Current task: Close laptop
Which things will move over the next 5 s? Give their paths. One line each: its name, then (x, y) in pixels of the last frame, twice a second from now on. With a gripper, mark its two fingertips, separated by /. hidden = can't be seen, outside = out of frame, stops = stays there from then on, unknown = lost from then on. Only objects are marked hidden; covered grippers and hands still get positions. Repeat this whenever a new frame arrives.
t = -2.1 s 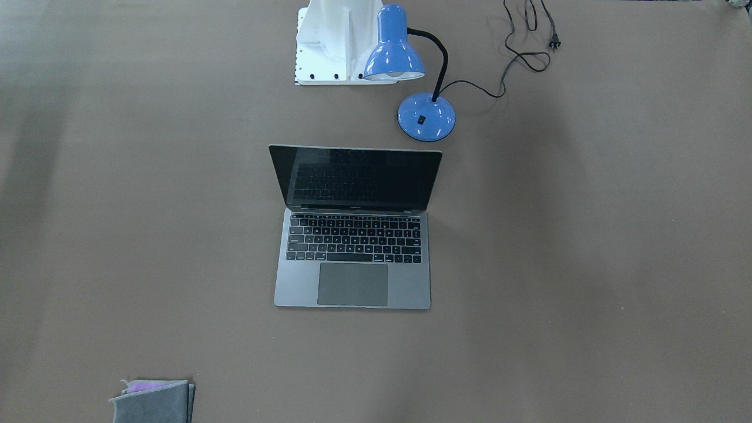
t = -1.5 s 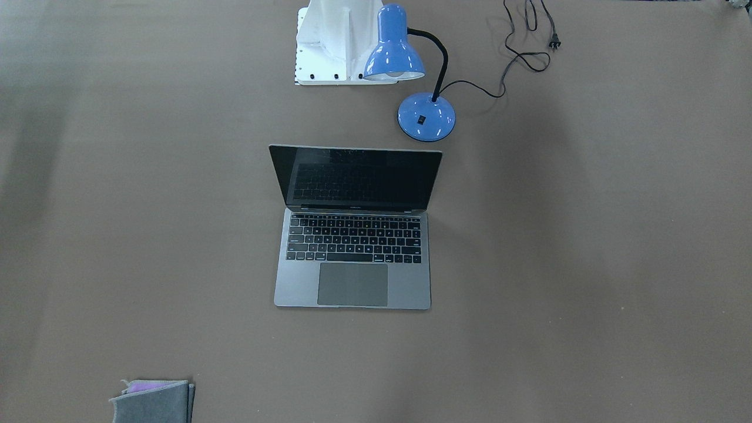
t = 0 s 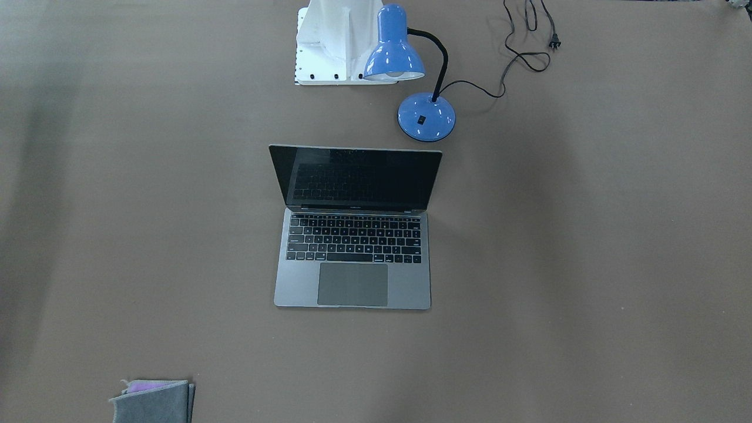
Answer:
silver laptop: (354, 226) (354, 226) (354, 226) (354, 226) (354, 226) (354, 226) (354, 226) (354, 226) (354, 235) (354, 244) (353, 250)
robot's left gripper: outside (738, 216)/(698, 200) (601, 180)/(601, 180) (525, 148)/(525, 148) (475, 140)/(475, 140) (436, 135)/(436, 135) (428, 137)/(428, 137) (424, 138)/(424, 138) (419, 147)/(419, 147) (424, 162)/(424, 162) (422, 190)/(422, 190)
robot's right gripper: outside (26, 146)/(9, 154) (82, 131)/(82, 131) (166, 115)/(166, 115) (258, 107)/(258, 107) (294, 106)/(294, 106) (285, 132)/(285, 132) (278, 148)/(278, 148) (278, 153)/(278, 153) (281, 176)/(281, 176) (272, 212)/(272, 212)

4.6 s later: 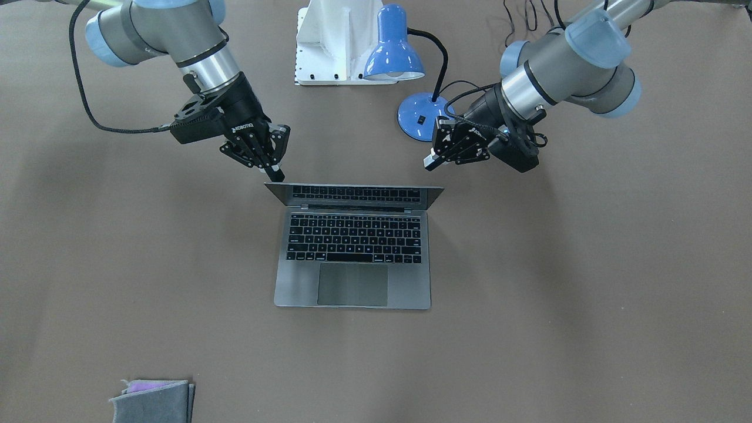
robot's left gripper: (425, 165)/(425, 165) (422, 193)/(422, 193) (421, 233)/(421, 233) (424, 266)/(424, 266) (431, 283)/(431, 283) (428, 280)/(428, 280) (448, 258)/(447, 258) (526, 227)/(503, 223) (669, 216)/(617, 202) (747, 181)/(700, 168) outside/(729, 154)
robot's right gripper: (280, 179)/(280, 179) (271, 215)/(271, 215) (274, 239)/(274, 239) (273, 256)/(273, 256) (268, 263)/(268, 263) (264, 267)/(264, 267) (220, 276)/(220, 276) (127, 285)/(104, 286) outside outside outside

